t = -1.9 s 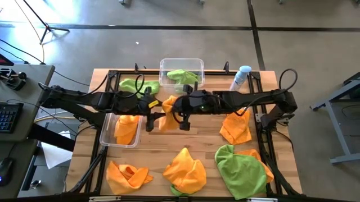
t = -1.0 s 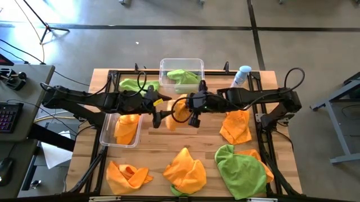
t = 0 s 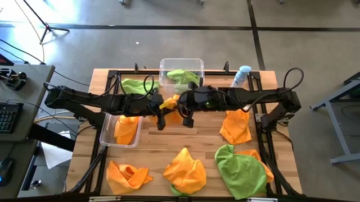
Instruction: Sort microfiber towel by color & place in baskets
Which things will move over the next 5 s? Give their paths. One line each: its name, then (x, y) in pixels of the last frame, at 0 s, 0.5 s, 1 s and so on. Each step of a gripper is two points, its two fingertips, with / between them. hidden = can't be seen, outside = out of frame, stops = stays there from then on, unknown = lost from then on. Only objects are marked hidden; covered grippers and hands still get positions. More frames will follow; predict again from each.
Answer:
orange microfiber towel: (168, 111) (144, 112) (131, 115) (124, 122) (121, 126) (120, 126) (120, 126) (120, 126) (121, 126) stops
robot's left gripper: (177, 107)/(177, 108) (156, 105)/(156, 105) (129, 116)/(129, 116) (127, 123)/(127, 123) (129, 125)/(129, 129) (128, 120)/(128, 127) (128, 119)/(129, 126) (127, 120)/(128, 128) (129, 120)/(130, 130) (124, 116)/(125, 127) (125, 113)/(127, 124)
robot's right gripper: (173, 107)/(174, 104) (186, 111)/(188, 105) (189, 117)/(193, 112) (185, 119)/(189, 115) (185, 120)/(189, 117) (186, 120)/(190, 117) (186, 120)/(190, 117) (186, 121)/(190, 117) (185, 122)/(189, 119) (185, 123)/(189, 119) (197, 128)/(202, 126)

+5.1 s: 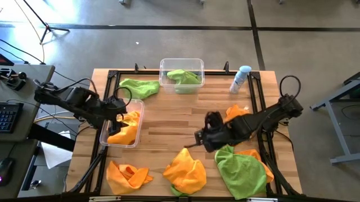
green microfiber towel: (241, 172) (241, 172) (241, 172) (241, 171) (233, 165) (197, 133) (191, 96) (183, 65) (182, 70) (183, 76) (183, 76)
robot's left gripper: (128, 113)/(129, 125) (137, 121)/(136, 134) (135, 119)/(131, 133) (133, 117)/(132, 129) (133, 117)/(132, 128) (133, 117)/(132, 128) (133, 113)/(134, 124) (133, 104)/(136, 114) (132, 99)/(137, 109) stops
robot's right gripper: (201, 132)/(206, 130) (218, 159)/(224, 158) (223, 162)/(228, 161) (225, 162)/(225, 162) (225, 152)/(225, 152) (207, 128)/(207, 128) (195, 88)/(195, 88) (188, 48)/(188, 48) (187, 66)/(187, 66) (182, 74)/(182, 74) (181, 75)/(182, 75)

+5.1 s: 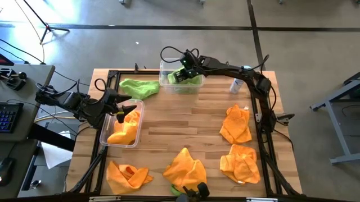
orange microfiber towel: (127, 178) (127, 178) (127, 178) (127, 178) (127, 178) (127, 178) (127, 178) (128, 178) (129, 177) (135, 169) (141, 162)
robot's left gripper: (132, 98)/(137, 106) (134, 99)/(139, 107) (135, 103)/(139, 112) (141, 119)/(144, 130) (140, 132)/(144, 144) (127, 160)/(137, 168) (120, 180)/(131, 186) (125, 179)/(135, 186) (128, 180)/(137, 186) (129, 182)/(130, 182) (137, 170)/(137, 170)
robot's right gripper: (182, 75)/(184, 75) (184, 72)/(190, 70) (192, 79)/(194, 78) (206, 109)/(206, 109) (217, 135)/(217, 135) (222, 141)/(222, 141) (222, 142)/(222, 141) (221, 139)/(221, 139) stops

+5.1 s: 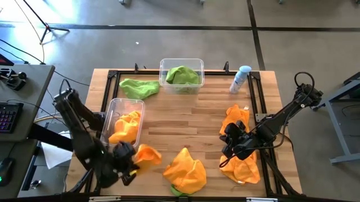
orange microfiber towel: (142, 160) (136, 146) (130, 133) (126, 122) (127, 126) stops
robot's left gripper: (139, 165)/(139, 165) (130, 127)/(130, 127) (116, 116)/(116, 116) (120, 125)/(120, 125) (124, 129)/(124, 129) (124, 126)/(124, 126) (125, 124)/(125, 127) (124, 122)/(125, 128) (122, 115)/(125, 120) (141, 116)/(143, 123) (143, 118)/(144, 125)
robot's right gripper: (220, 138)/(220, 138) (214, 138)/(215, 137) (200, 141)/(200, 141) (195, 136)/(195, 135) (193, 134)/(193, 134) (193, 135)/(193, 134) (193, 135)/(193, 134) (193, 135)/(193, 135) (196, 135)/(196, 134) (195, 138)/(195, 138) (190, 143)/(190, 143)

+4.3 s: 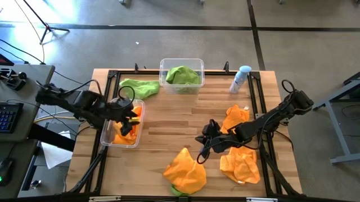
orange microfiber towel: (186, 172) (186, 172) (186, 172) (186, 172) (186, 172) (186, 172) (195, 148) (205, 124) (190, 119) (179, 118) (180, 114)
robot's left gripper: (138, 116)/(140, 122) (142, 119)/(143, 126) (143, 121)/(144, 128) (143, 123)/(143, 131) (143, 123)/(143, 131) (143, 125)/(142, 133) (144, 125)/(143, 133) (154, 115)/(155, 122) (169, 103)/(170, 111) (182, 103)/(183, 110) (182, 104)/(183, 109)
robot's right gripper: (196, 139)/(196, 139) (191, 143)/(191, 142) (188, 154)/(188, 154) (188, 171)/(192, 165) (192, 177)/(195, 172) (192, 173)/(192, 173) (192, 145)/(192, 145) (210, 110)/(210, 110) (196, 107)/(196, 107) (181, 106)/(181, 106) (178, 99)/(178, 99)

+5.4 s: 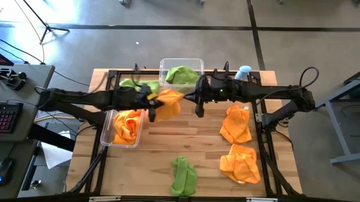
orange microfiber towel: (168, 104) (137, 93) (131, 111) (126, 123) (124, 126) stops
robot's left gripper: (167, 100)/(167, 101) (137, 87)/(137, 87) (129, 113)/(129, 113) (126, 122)/(126, 122) (125, 125)/(125, 127) (122, 119)/(122, 126) (120, 114)/(121, 121) (129, 107)/(130, 110) (142, 92)/(142, 92) (139, 75)/(143, 78) (137, 81)/(142, 83)
robot's right gripper: (183, 98)/(184, 97) (187, 102)/(188, 96) (186, 102)/(189, 95) (182, 101)/(186, 97) (178, 108)/(182, 103) (180, 112)/(183, 107) (185, 115)/(189, 109) (199, 123)/(199, 122) (203, 129)/(203, 129) (207, 117)/(207, 117) (208, 107)/(208, 107)

